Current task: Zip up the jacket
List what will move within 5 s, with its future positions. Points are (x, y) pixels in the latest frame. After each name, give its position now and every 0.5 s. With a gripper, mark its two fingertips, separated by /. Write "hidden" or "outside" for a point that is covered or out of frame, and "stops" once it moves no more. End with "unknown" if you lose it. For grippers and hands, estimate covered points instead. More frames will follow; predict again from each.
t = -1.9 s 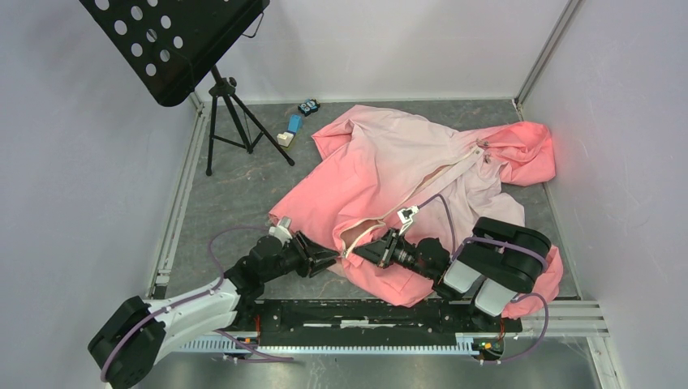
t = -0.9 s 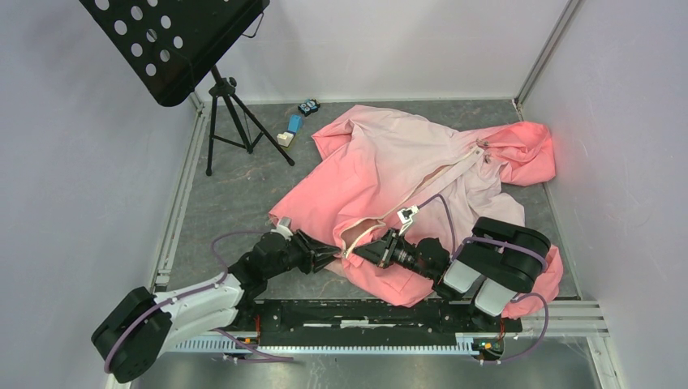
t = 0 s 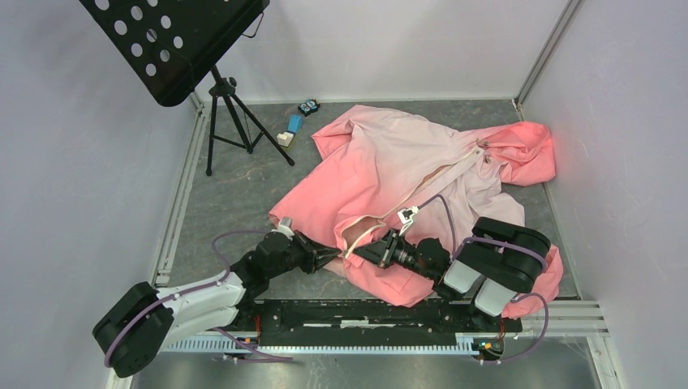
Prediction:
robot's right gripper: (355, 249)/(355, 249) (355, 247)/(359, 246) (365, 267)/(379, 251) (354, 270)/(362, 242) (342, 270)/(345, 253) (336, 266)/(339, 250) (335, 263)/(339, 248) (336, 259)/(340, 247) stops

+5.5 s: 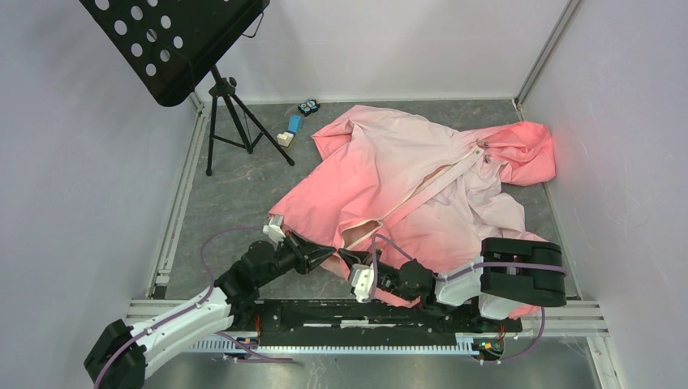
pink jacket: (419, 198) (416, 200) (404, 206) (421, 204) (426, 205) (426, 205) (426, 205) (421, 205) (406, 205) (402, 205) (398, 207)
robot's left gripper: (335, 249)/(335, 249) (325, 257)/(325, 257) (288, 248)/(288, 248) (285, 251)/(285, 251) (332, 263)/(346, 251) (333, 253)/(344, 239) (333, 256)/(346, 241) (322, 236)/(322, 236) (297, 244)/(297, 244) (293, 248)/(293, 248) (287, 252)/(287, 252)
robot's right gripper: (338, 250)/(338, 250) (356, 236)/(356, 236) (374, 216)/(374, 216) (436, 186)/(436, 186) (413, 189)/(413, 189) (412, 193)/(412, 193) (412, 191)/(412, 191) (408, 193)/(408, 193) (410, 189)/(410, 189) (445, 163)/(445, 163) (475, 139)/(475, 139)

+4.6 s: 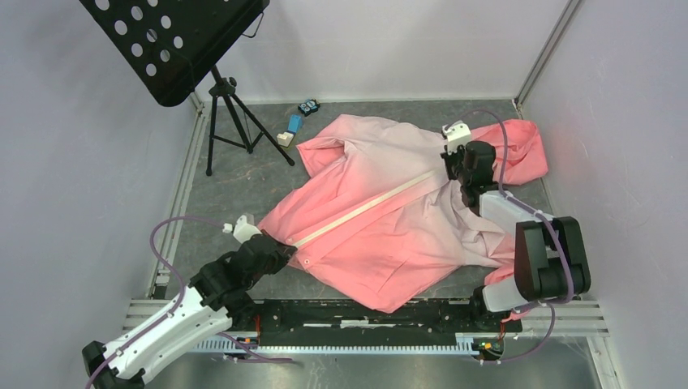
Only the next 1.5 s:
robot's left gripper: (293, 248)/(293, 248) (288, 252)/(288, 252) (273, 265)/(293, 248) (259, 218)/(280, 208)
robot's right gripper: (453, 158)/(453, 158) (478, 136)/(478, 136) (446, 136)/(476, 129) (425, 169)/(456, 156)

